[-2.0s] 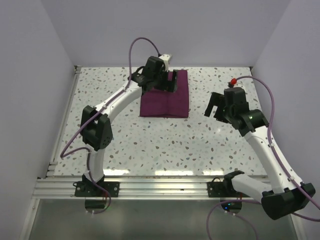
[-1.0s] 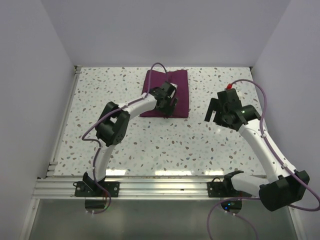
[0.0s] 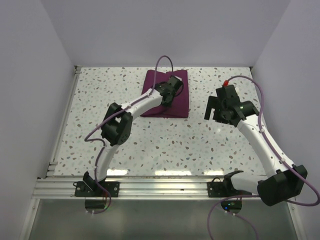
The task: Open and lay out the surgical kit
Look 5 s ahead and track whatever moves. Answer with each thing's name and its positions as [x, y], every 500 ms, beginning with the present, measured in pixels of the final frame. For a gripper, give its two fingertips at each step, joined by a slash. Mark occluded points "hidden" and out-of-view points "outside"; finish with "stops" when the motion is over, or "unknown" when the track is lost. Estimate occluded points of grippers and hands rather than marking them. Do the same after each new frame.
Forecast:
purple cloth wrap: [166, 94] [155, 94] [151, 94] [151, 94] [151, 94] [151, 94] [151, 94] [162, 94] [166, 94] stops
robot's left gripper: [163, 103]/[163, 103] [98, 97]/[107, 94] [105, 120]/[118, 115] [107, 120]/[119, 115] [107, 120]/[119, 115] [108, 119]/[120, 115] [108, 119]/[120, 115] [109, 118]/[121, 114] [110, 120]/[121, 116] [108, 127]/[120, 123] [107, 134]/[120, 130]
robot's right gripper: [208, 117]/[226, 121] [194, 98]/[211, 101] [161, 100]/[177, 98] [154, 112]/[169, 108] [160, 112]/[167, 110] [164, 112]/[164, 112] [188, 96]/[188, 96] [208, 113]/[223, 114] [207, 82]/[222, 85] [209, 83]/[217, 86] [211, 81]/[217, 84]

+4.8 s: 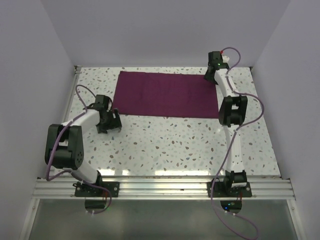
robot's left gripper: [107, 132]/[120, 128] [107, 134]/[119, 130] [108, 134]/[121, 130] [109, 133]/[122, 130] [110, 133]/[122, 130] [110, 133]/[122, 130] [110, 133]/[122, 130] [111, 132]/[124, 130] [115, 133]/[128, 131] stops
robot's right gripper: [209, 80]/[216, 83] [212, 79]/[218, 82] [212, 77]/[217, 79] [212, 78]/[216, 80] [211, 79]/[212, 80] [213, 81]/[214, 81] [217, 74]/[218, 75] [215, 78]/[221, 79] [213, 81]/[218, 83] [214, 80]/[216, 81] [216, 80]/[216, 80]

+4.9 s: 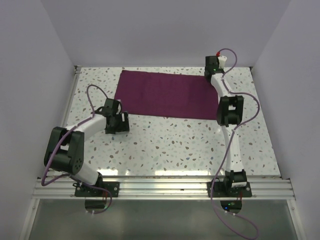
robot's left gripper: [116, 132]/[128, 131] [116, 132]/[128, 131] [116, 132]/[128, 130] [116, 132]/[128, 130] [116, 132]/[128, 130] [116, 132]/[128, 130] [116, 131]/[128, 130] [116, 131]/[128, 129] [118, 122]/[130, 120] [120, 114]/[132, 112] [116, 121]/[129, 119]
robot's right gripper: [216, 80]/[216, 80] [218, 79]/[218, 79] [214, 75]/[219, 77] [214, 76]/[217, 78] [213, 79]/[216, 80] [214, 79]/[215, 80] [215, 80]/[215, 80] [213, 76]/[213, 76] [197, 82]/[197, 82] [190, 106]/[198, 108] [196, 97]/[210, 102]

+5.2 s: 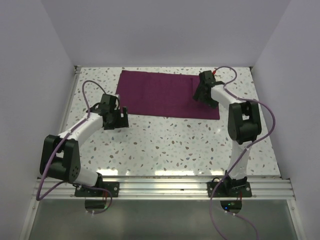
purple cloth wrap: [167, 95] [167, 95] [167, 95] [167, 94] [166, 94] [166, 94] [166, 94] [165, 101] [161, 127] stops
steel scalpel handle: hidden hidden hidden hidden hidden hidden hidden [182, 89] [183, 97] stops
steel scalpel handle: hidden hidden hidden hidden hidden hidden hidden [180, 89] [181, 97] stops
robot's left gripper: [115, 128]/[128, 126] [115, 130]/[128, 129] [115, 131]/[128, 129] [114, 132]/[128, 130] [114, 132]/[128, 130] [114, 132]/[127, 131] [116, 102]/[129, 100] [113, 97]/[127, 93] [106, 118]/[120, 112] [109, 117]/[123, 112] [112, 94]/[124, 90]
robot's right gripper: [198, 100]/[211, 106] [200, 95]/[211, 101] [198, 91]/[208, 98] [199, 87]/[206, 94] [199, 85]/[201, 87] [200, 86]/[200, 86] [191, 83]/[191, 83] [205, 129]/[205, 129] [209, 159]/[225, 167] [206, 130]/[223, 137] [211, 104]/[224, 113]

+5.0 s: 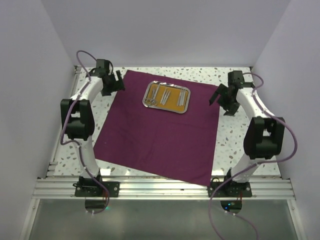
steel scalpel handle: [181, 97] [181, 97] [180, 97] [179, 95] [179, 95] [179, 95] [179, 95] [179, 95] [179, 95] [178, 95] [175, 95]
robot's left gripper: [112, 94]/[124, 90] [109, 98]/[119, 94] [113, 103]/[113, 103] [110, 111]/[113, 110] [103, 94]/[113, 91] [106, 106]/[115, 103] [107, 113]/[116, 109] [107, 118]/[116, 114] stops
robot's right gripper: [211, 105]/[224, 114] [215, 98]/[227, 105] [218, 95]/[220, 97] [213, 87]/[213, 87] [210, 80]/[219, 88] [180, 75]/[186, 78] [181, 85]/[186, 87] [179, 87]/[183, 88] [181, 88]/[183, 89] [178, 90]/[180, 90] [180, 90]/[180, 90]

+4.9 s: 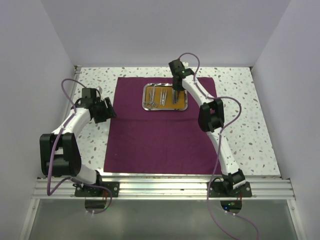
steel scalpel handle: [178, 94] [184, 90] [195, 125] [198, 140] [199, 151] stops
robot's left gripper: [106, 120]/[116, 116] [107, 118]/[116, 114] [104, 116]/[117, 111] [113, 96]/[126, 92] [114, 97]/[126, 93] [112, 105]/[125, 101] [111, 109]/[124, 106] [111, 110]/[124, 107] [110, 110]/[123, 107] [108, 111]/[122, 108] [109, 114]/[122, 111]
robot's right gripper: [179, 90]/[180, 90] [185, 83]/[186, 83] [196, 114]/[197, 115] [198, 142]/[200, 142] [186, 120]/[202, 121] [176, 87]/[178, 87] [176, 85]/[178, 86] [174, 87]/[177, 87] [174, 88]/[176, 88] [177, 90]/[178, 90] [176, 91]/[179, 91]

